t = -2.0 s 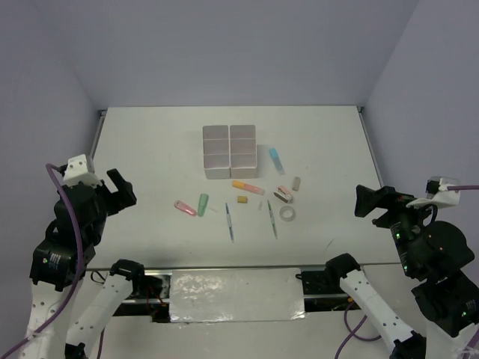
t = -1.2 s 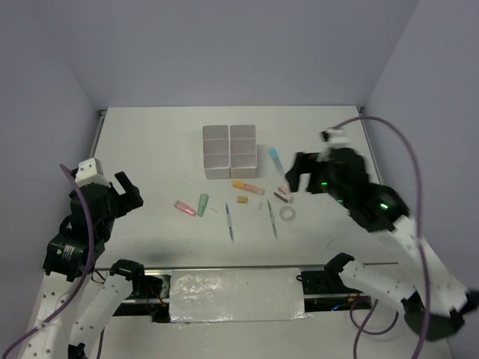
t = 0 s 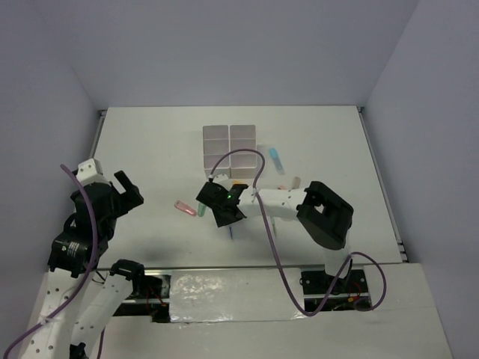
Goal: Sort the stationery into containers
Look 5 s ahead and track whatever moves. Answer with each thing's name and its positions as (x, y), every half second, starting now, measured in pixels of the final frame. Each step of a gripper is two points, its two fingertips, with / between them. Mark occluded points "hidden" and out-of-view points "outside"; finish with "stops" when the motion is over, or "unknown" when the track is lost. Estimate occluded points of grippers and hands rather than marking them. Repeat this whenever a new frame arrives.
blue pen: (229, 222) (229, 221) (261, 205) (282, 202) (295, 210) (292, 212) (292, 212) (291, 213) (290, 213) (288, 214) (273, 221)
robot's left gripper: (109, 200)/(136, 187) (109, 200)/(137, 186) (149, 196)/(172, 181) (209, 212)/(227, 197) (205, 213)/(218, 197) (206, 217)/(218, 202) (208, 216)/(219, 202) (207, 218)/(217, 206) (209, 215)/(215, 207) (210, 213)/(212, 212) (213, 199)/(215, 197)
robot's right gripper: (224, 221)/(233, 218) (230, 222)/(230, 222) (253, 200)/(254, 200) (292, 201)/(292, 201) (296, 210)/(296, 209) (291, 211)/(291, 211) (291, 213)/(291, 213) (290, 213)/(291, 213) (290, 214)/(290, 214) (289, 214)/(289, 214) (273, 221)/(273, 221)

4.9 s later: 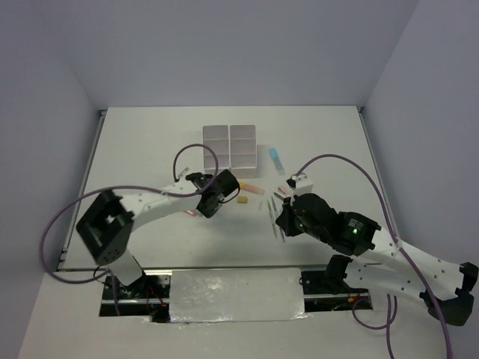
blue pen: (278, 220) (252, 225) (244, 226) (243, 224) (234, 221) (235, 219) (235, 219) (234, 217) (235, 215) (237, 213) (238, 208)
clear cap of blue pen: hidden hidden (221, 178) (220, 182) (223, 183) (225, 183) (226, 183) (226, 183) (228, 184) (230, 185) (231, 182)
robot's left gripper: (211, 209)/(213, 207) (208, 179)/(210, 179) (221, 178)/(222, 178) (220, 184)/(220, 185) (223, 184)/(223, 186) (226, 184)/(226, 186) (226, 184)/(226, 185) (227, 185)/(227, 186) (228, 186)/(228, 187) (231, 188)/(231, 189) (232, 186)/(232, 187)
robot's right gripper: (278, 220)/(278, 220) (251, 226)/(251, 226) (244, 228)/(244, 228) (243, 225)/(243, 225) (233, 221)/(233, 221) (234, 221)/(234, 221) (233, 220)/(233, 220) (233, 219)/(233, 219) (234, 216)/(234, 216) (235, 213)/(235, 213) (237, 208)/(237, 208)

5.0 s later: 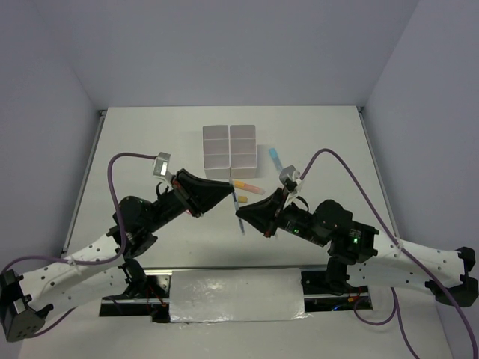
blue pen: (238, 208) (237, 203) (237, 201) (236, 201) (236, 199) (235, 198) (236, 204) (235, 201) (232, 202) (232, 201) (235, 194)
robot's left gripper: (232, 186)/(232, 187) (232, 182)/(233, 184) (233, 180)/(234, 182) (230, 176)/(233, 184) (231, 179)/(234, 188) (235, 186)/(235, 189) (237, 194)/(237, 197) (237, 188)/(238, 204) (229, 169)/(236, 188) (232, 173)/(236, 182) (238, 176)/(238, 176)
robot's right gripper: (237, 208)/(237, 208) (235, 203)/(235, 203) (236, 203)/(236, 202) (234, 204)/(234, 204) (236, 202)/(236, 202) (234, 200)/(234, 200) (224, 213)/(228, 203) (225, 210)/(226, 207) (221, 210)/(222, 207) (223, 208)/(224, 205) (226, 200)/(227, 197)

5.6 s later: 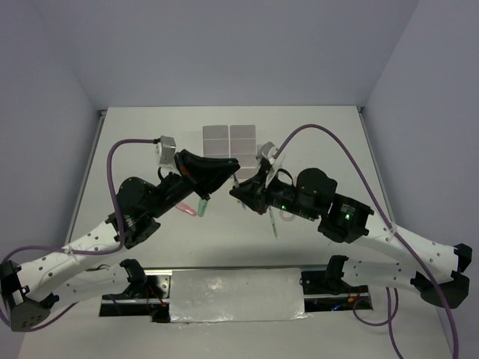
blue pen: (238, 186) (236, 184) (234, 187) (232, 181) (233, 162) (234, 148) hidden hidden hidden (234, 137) (234, 137)
robot's left gripper: (241, 166)/(241, 167) (237, 163)/(238, 164) (240, 168)/(240, 168) (230, 168)/(233, 170) (234, 163)/(243, 171) (157, 150)/(184, 145) (145, 190)/(176, 187) (145, 193)/(176, 191) (145, 193)/(175, 192) (151, 192)/(182, 191) (169, 192)/(199, 187)
robot's right gripper: (229, 188)/(231, 186) (227, 185)/(229, 182) (230, 186)/(231, 184) (223, 190)/(224, 188) (215, 183)/(216, 180) (229, 137)/(232, 136) (245, 114)/(248, 113) (243, 117)/(245, 116) (237, 122)/(249, 119) (244, 110)/(264, 106) (266, 200)/(276, 198)

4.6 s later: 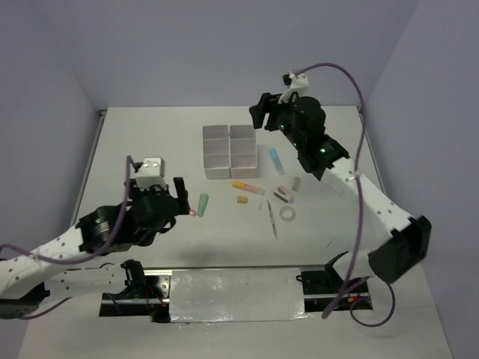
green pen: (272, 219) (272, 219) (272, 219) (271, 220) (277, 207) (317, 189) (328, 197) (327, 197) (326, 197) (314, 199) (258, 210)
robot's left gripper: (157, 192)/(188, 191) (162, 191)/(192, 185) (144, 201)/(174, 195) (143, 204)/(174, 199) (182, 198)/(211, 198) (248, 192)/(265, 195) (254, 201)/(269, 204) (253, 206)/(265, 208) (257, 205)/(262, 206) (250, 203)/(251, 204) (225, 166)/(226, 166)
robot's right gripper: (250, 109)/(269, 106) (267, 206)/(277, 204) (267, 218)/(277, 216) (270, 222)/(274, 221) (275, 205)/(275, 205) (324, 195)/(324, 195) (328, 199)/(329, 199) (326, 199)/(326, 199) (325, 199)/(325, 199) (316, 201)/(316, 201) (256, 213)/(256, 213)

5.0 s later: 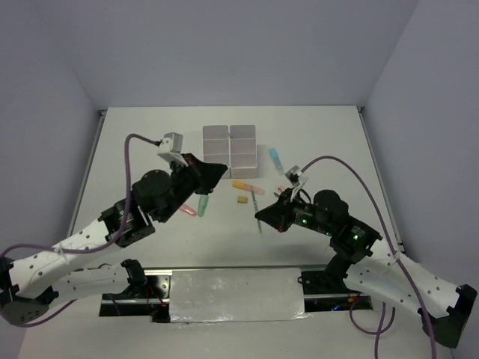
green pen: (257, 210) (233, 214) (227, 210) (224, 207) (223, 205) (224, 201) (225, 198) (227, 194) (227, 195) (225, 198) (224, 200)
clear cap of green pen: hidden (216, 170) (217, 171) (218, 172) (218, 172) (219, 173) (221, 172) (224, 170) (222, 172) (222, 177) (221, 180)
robot's left gripper: (225, 166)/(225, 166) (216, 171)/(217, 171) (215, 171)/(216, 171) (217, 172)/(217, 172) (217, 172)/(217, 172) (220, 174)/(220, 174) (222, 175)/(222, 176) (226, 173)/(226, 173) (222, 176)/(225, 179) (222, 184)/(226, 191) (229, 198)/(229, 199)
robot's right gripper: (256, 213)/(256, 213) (228, 218)/(228, 218) (226, 213)/(226, 213) (223, 210)/(223, 210) (222, 209)/(222, 209) (222, 205)/(222, 205) (224, 201)/(224, 201) (226, 196)/(226, 196) (226, 198)/(226, 198) (220, 197)/(220, 196) (215, 211)/(218, 201)

